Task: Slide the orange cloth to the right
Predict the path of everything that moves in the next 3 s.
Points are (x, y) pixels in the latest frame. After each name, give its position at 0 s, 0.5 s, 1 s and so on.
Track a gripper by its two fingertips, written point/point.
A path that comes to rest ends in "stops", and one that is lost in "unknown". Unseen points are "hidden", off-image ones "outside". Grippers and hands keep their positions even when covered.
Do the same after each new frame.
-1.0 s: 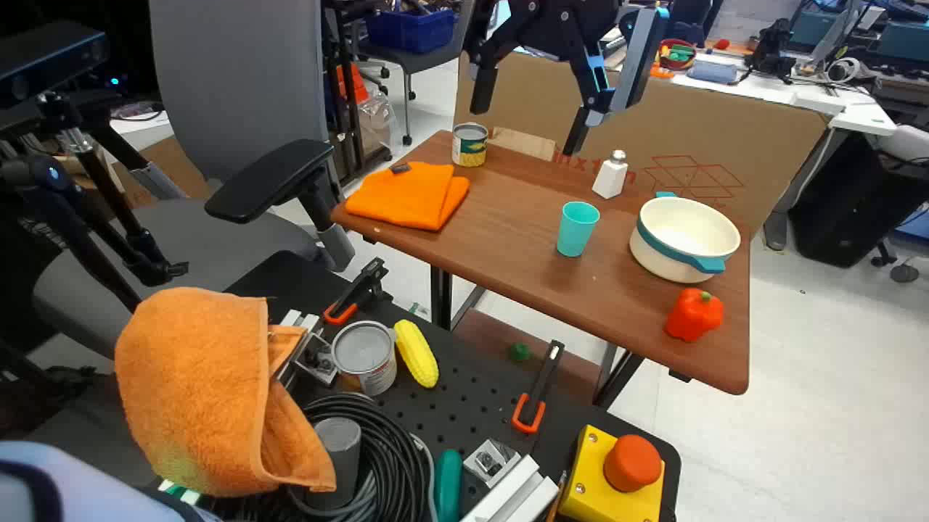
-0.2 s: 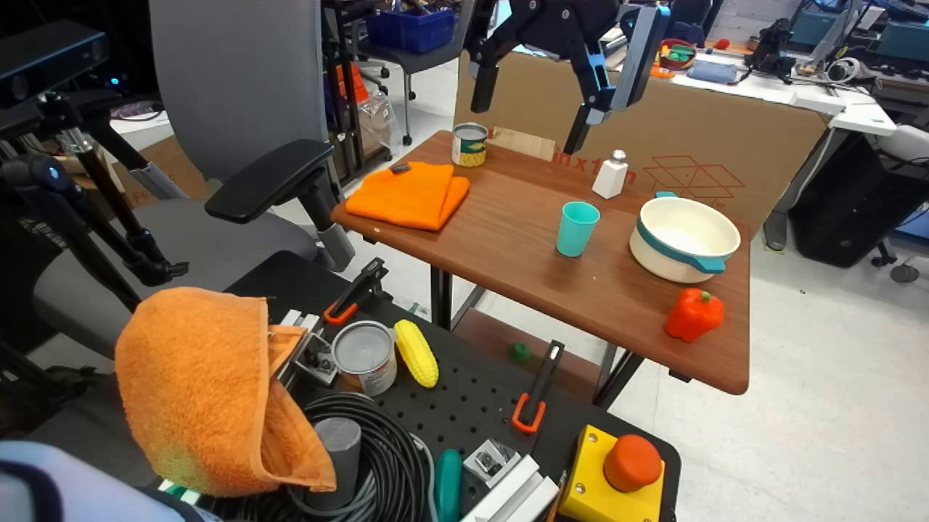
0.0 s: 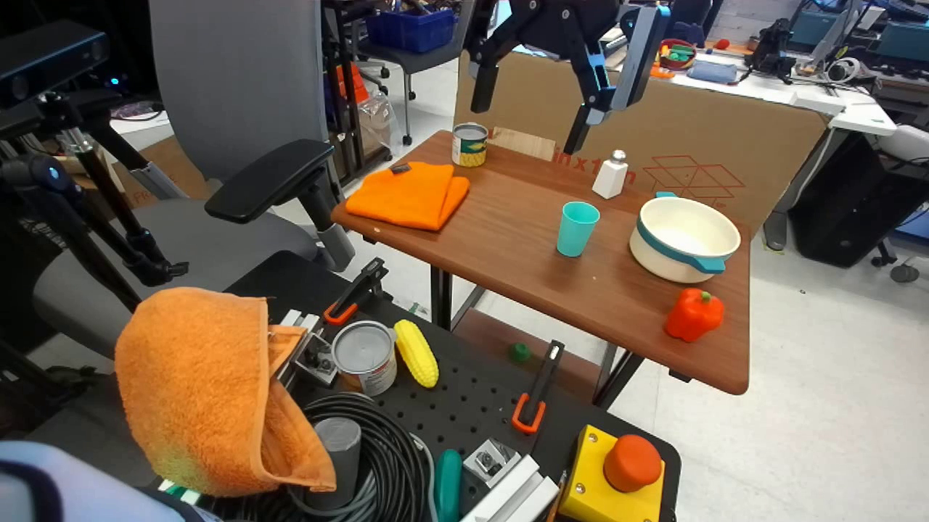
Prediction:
folded orange cloth: (409, 196) (409, 196) (409, 196) (409, 196) (409, 196) (440, 204) (471, 213)
gripper: (570, 150)/(485, 114) (556, 146)/(477, 113) (486, 136)/(435, 112) (439, 165)/(399, 145) (425, 199)/(389, 184) (438, 214)/(405, 199) (489, 231)/(455, 218)

